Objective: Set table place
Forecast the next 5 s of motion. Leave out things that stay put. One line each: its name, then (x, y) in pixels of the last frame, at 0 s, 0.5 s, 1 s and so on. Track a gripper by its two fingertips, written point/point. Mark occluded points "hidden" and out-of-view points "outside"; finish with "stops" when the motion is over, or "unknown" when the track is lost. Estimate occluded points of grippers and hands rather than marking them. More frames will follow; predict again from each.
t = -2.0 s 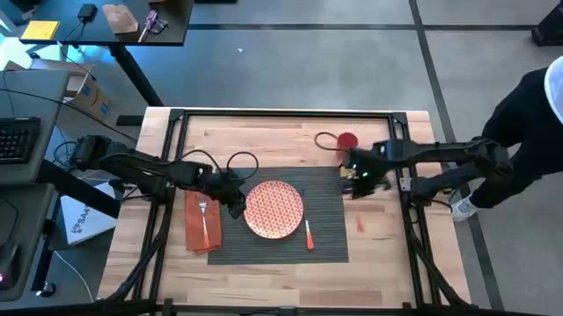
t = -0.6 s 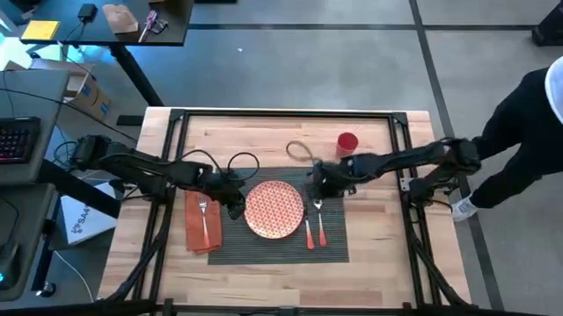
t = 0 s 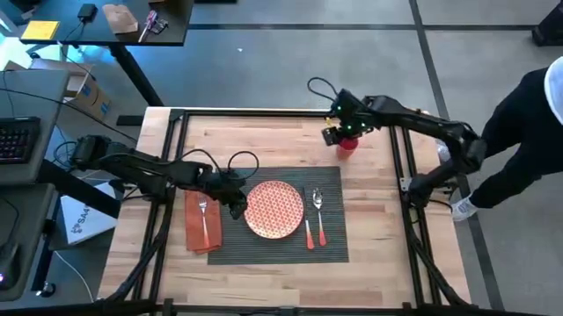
red cup: (347, 146) (342, 156) (337, 166) (333, 176) stops
folded orange napkin: (203, 219) (203, 219) (203, 219) (203, 219) (203, 219) (203, 219) (203, 219) (203, 219) (205, 221) (215, 224) (220, 225)
fork with red handle: (204, 222) (204, 222) (204, 222) (204, 222) (204, 222) (204, 222) (204, 222) (204, 222) (207, 224) (218, 226) (222, 227)
left gripper: (236, 214)/(239, 204) (236, 214)/(239, 204) (236, 214)/(239, 204) (236, 214)/(239, 204) (225, 219)/(233, 209) (214, 224)/(226, 215) (206, 226)/(221, 219) (199, 226)/(217, 222) (205, 227)/(214, 225) (217, 229)/(223, 226) (215, 228)/(226, 223)
right gripper: (341, 143)/(347, 140) (335, 155)/(340, 153) (328, 166)/(333, 166) (321, 178)/(326, 178) (316, 180)/(324, 177) (310, 181)/(321, 176) (308, 182)/(320, 176) stops

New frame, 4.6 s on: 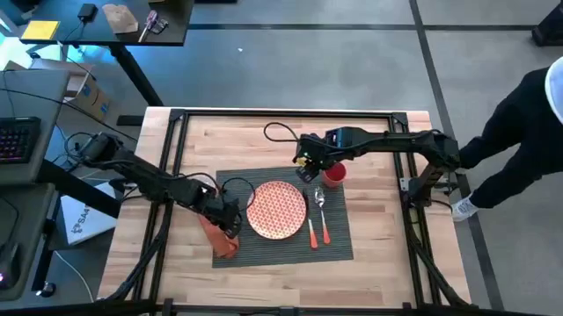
left gripper: (220, 229)/(226, 226) (214, 228)/(226, 222) (209, 225)/(224, 217) (214, 216)/(222, 210) (225, 209)/(231, 205) (241, 198)/(247, 193) (251, 186)/(255, 182) (253, 177)/(256, 173) (248, 173)/(250, 170) (242, 172)/(243, 169) (232, 179)/(233, 176)
right gripper: (307, 182)/(319, 176) (308, 186)/(320, 179) (310, 190)/(321, 182) (310, 192)/(321, 184) (317, 189)/(325, 183) (346, 175)/(346, 179) (360, 172)/(360, 179) (362, 177)/(366, 182) (358, 181)/(360, 185) (355, 184)/(355, 187) (355, 184)/(355, 187)

